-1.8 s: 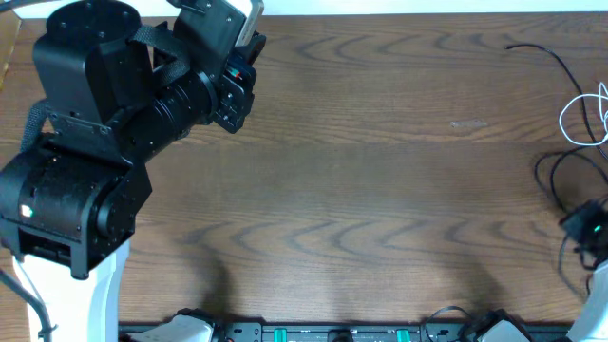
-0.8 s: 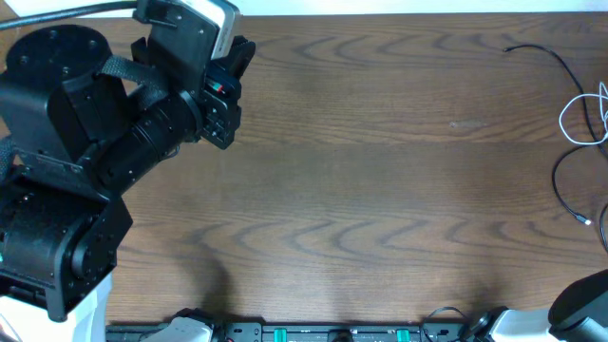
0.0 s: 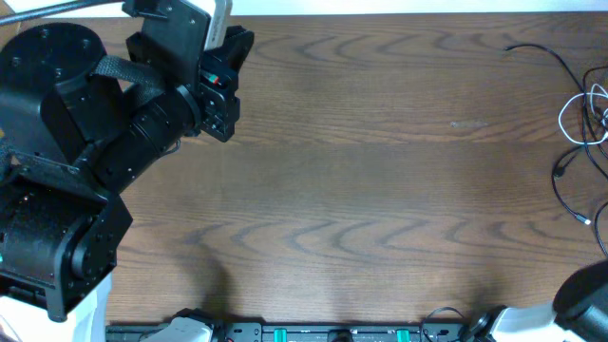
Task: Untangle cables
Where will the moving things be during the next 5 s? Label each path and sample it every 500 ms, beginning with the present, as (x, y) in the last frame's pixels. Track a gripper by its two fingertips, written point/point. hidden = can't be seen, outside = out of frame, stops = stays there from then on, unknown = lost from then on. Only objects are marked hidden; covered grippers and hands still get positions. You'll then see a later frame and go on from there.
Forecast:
black cable: (587, 120) (544, 109) (531, 108) stops
robot's left gripper: (248, 34)/(251, 36) (170, 11)/(174, 12) (91, 60)/(95, 60) (56, 112)/(80, 109) (50, 100)/(139, 94) (79, 95)/(163, 92) (106, 87)/(184, 84) (45, 115)/(127, 94) (48, 183)/(110, 155) (109, 196)/(159, 174) (135, 207)/(180, 186)
robot's right gripper: outside outside (590, 114)/outside (570, 135)/outside (547, 162)/outside (540, 169)/outside stops

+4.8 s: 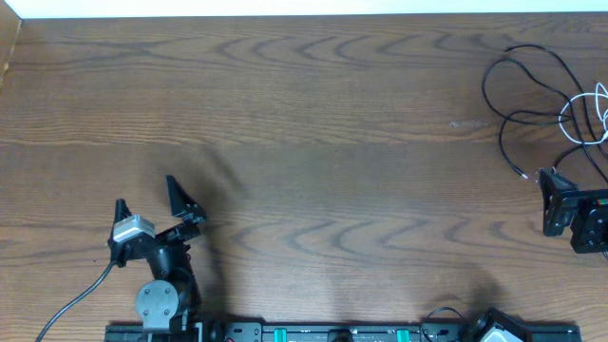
robot's left gripper: (122, 200)/(169, 178) (138, 209)/(183, 188) (150, 217)/(193, 197) (158, 228)/(200, 211) (162, 236)/(204, 220) stops
robot's right gripper: (540, 170)/outside (540, 170)/outside (540, 170)/outside (535, 171)/outside (437, 208)/(499, 163) (409, 219)/(445, 187) (454, 185)/(521, 171) (465, 181)/(525, 179) (458, 191)/(514, 189) stops

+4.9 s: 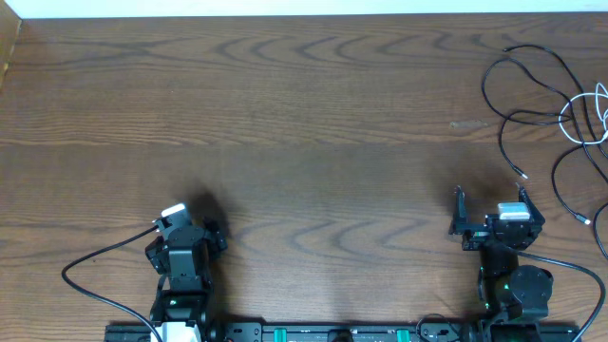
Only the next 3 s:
robot's left gripper: (162, 237)/(204, 221) (157, 235)/(199, 218) (136, 213)/(180, 191) (128, 215)/(172, 190) stops

